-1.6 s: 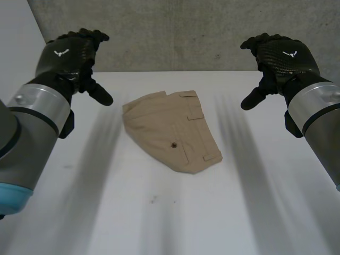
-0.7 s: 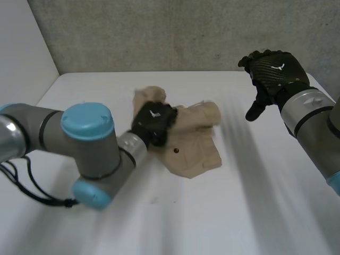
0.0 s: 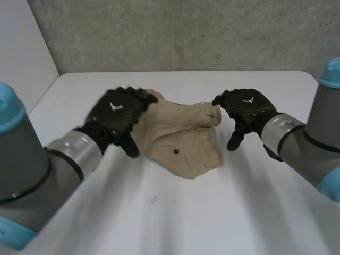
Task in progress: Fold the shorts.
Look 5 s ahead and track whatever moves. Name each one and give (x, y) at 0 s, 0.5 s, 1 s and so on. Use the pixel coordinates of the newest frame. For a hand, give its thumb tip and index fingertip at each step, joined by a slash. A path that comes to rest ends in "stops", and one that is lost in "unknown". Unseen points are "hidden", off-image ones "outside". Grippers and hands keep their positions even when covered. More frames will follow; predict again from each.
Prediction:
khaki shorts: (178, 133) (171, 152) (164, 171) (157, 190) (163, 192) (168, 181) (170, 114) (160, 96) (159, 121) (157, 145) (157, 145)
left black-gloved robot hand: (135, 155)/(156, 100) (136, 155)/(154, 101) (137, 156)/(153, 102) (137, 156)/(151, 104) (135, 159)/(151, 125) (130, 160)/(139, 150) (126, 88)/(131, 81) (127, 123)/(132, 111) (132, 150)/(136, 134) (136, 176)/(141, 157) (130, 166)/(133, 151)
right black-gloved robot hand: (231, 148)/(214, 104) (228, 149)/(209, 103) (226, 149)/(205, 101) (224, 149)/(200, 100) (229, 103)/(212, 54) (217, 150)/(198, 118) (225, 49)/(215, 29) (217, 100)/(204, 76) (221, 134)/(209, 114) (225, 167)/(214, 151) (225, 166)/(214, 149)

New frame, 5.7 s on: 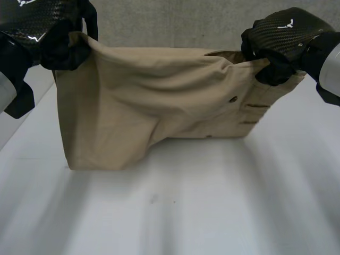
khaki shorts: (166, 102) (158, 58) (164, 67) (182, 133) (180, 133) (181, 137) (187, 149) (193, 161) (189, 122) (184, 80) (185, 155)
left black-gloved robot hand: (85, 50)/(94, 38) outside outside (120, 136)/(126, 129) (117, 136)/(123, 129) (115, 144)/(121, 138) (113, 173)/(119, 167) (111, 203)/(116, 195) (113, 138)/(120, 128) (115, 70)/(124, 57) (115, 198)/(123, 189)
right black-gloved robot hand: (259, 78)/(246, 55) (255, 39)/(247, 23) (249, 73)/(240, 53) (243, 173)/(229, 139) (238, 171)/(226, 141) (237, 178)/(224, 154) (259, 189)/(243, 170) (281, 201)/(262, 186) (265, 145)/(248, 125) (248, 86)/(234, 60) (262, 186)/(244, 169)

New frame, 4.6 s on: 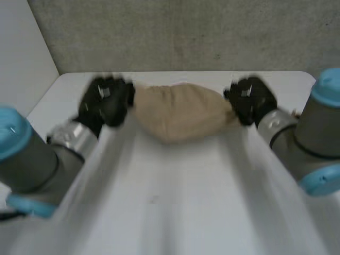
khaki shorts: (183, 112) (186, 169) (189, 170) (189, 171) (189, 171) (189, 171) (186, 168) (184, 167) (184, 165) (185, 159) (189, 135)
left black-gloved robot hand: (124, 114)/(131, 104) (113, 225)/(121, 216) (123, 170)/(145, 115) (150, 135)/(157, 122) (147, 135)/(153, 122) (144, 135)/(150, 122) (121, 151)/(132, 128) (125, 149)/(136, 125) (126, 196)/(137, 171) (125, 192)/(132, 174) (137, 115)/(142, 103)
right black-gloved robot hand: (243, 120)/(229, 99) (268, 207)/(249, 191) (268, 202)/(249, 182) (266, 206)/(245, 185) (266, 205)/(245, 184) (265, 205)/(245, 184) (265, 204)/(244, 183) (263, 198)/(245, 178) (259, 183)/(244, 165) (258, 170)/(244, 152) (251, 116)/(240, 97)

